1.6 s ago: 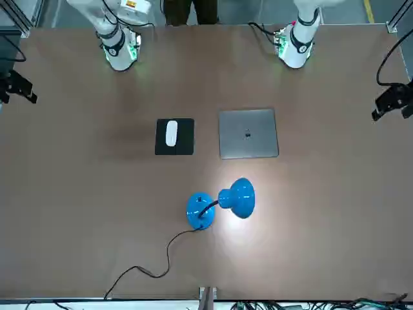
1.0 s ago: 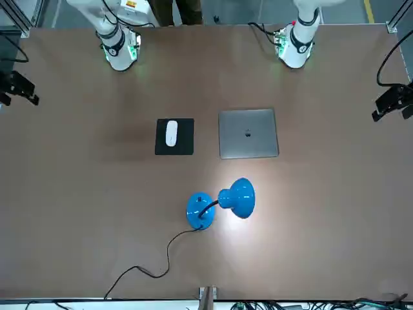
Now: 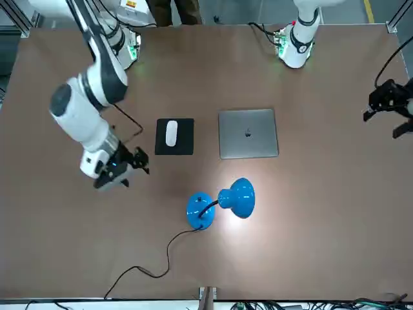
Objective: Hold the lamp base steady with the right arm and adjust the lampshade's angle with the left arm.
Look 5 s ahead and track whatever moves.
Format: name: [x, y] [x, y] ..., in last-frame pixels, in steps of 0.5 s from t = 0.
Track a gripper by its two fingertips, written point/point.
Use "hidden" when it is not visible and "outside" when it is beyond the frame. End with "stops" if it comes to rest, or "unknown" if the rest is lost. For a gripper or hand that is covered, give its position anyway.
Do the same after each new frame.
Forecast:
left gripper: [148, 173]/[128, 186] [180, 187]/[163, 202] [206, 200]/[191, 216] [208, 208]/[194, 222] [207, 214]/[198, 224] [205, 218]/[201, 223] stops
right gripper: [365, 121]/[394, 138] [342, 127]/[366, 152] [317, 134]/[335, 167] [284, 148]/[297, 184] [260, 161]/[270, 197] [241, 168]/[248, 203] [230, 167]/[236, 201] [232, 178]/[237, 213] [228, 184]/[233, 217] [224, 187]/[230, 218] [223, 191]/[228, 220]

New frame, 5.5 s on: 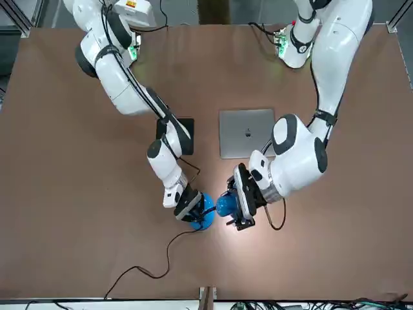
blue lampshade: [236, 201] [235, 201] [235, 201] [235, 201] [236, 199] [236, 197] [236, 195] [236, 191] [236, 189] stops
right gripper: [221, 195]/[226, 224] [220, 195]/[225, 224] [217, 195]/[223, 221] [219, 196]/[223, 220] [221, 196]/[225, 216] [221, 195]/[227, 215] [220, 195]/[229, 214] [219, 195]/[231, 212] [219, 196]/[232, 211] stops

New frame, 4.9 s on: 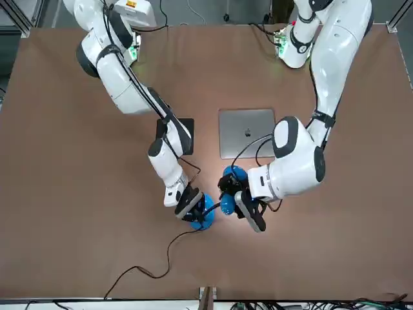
left gripper: [205, 218]/[201, 223] [205, 218]/[201, 223] [205, 218]/[201, 223] [205, 218]/[201, 223] [205, 218]/[201, 223] [205, 218]/[200, 224] [205, 218]/[195, 228] [208, 215]/[192, 231] [202, 203]/[185, 219] [158, 169]/[137, 181] [105, 131]/[80, 137]
right gripper: [219, 197]/[234, 210] [219, 198]/[234, 209] [219, 198]/[235, 208] [217, 196]/[235, 208] [217, 186]/[236, 204] [245, 169]/[263, 189] [304, 148]/[327, 166] [350, 123]/[377, 135] [356, 119]/[386, 125] [357, 122]/[387, 125] [360, 126]/[389, 126]

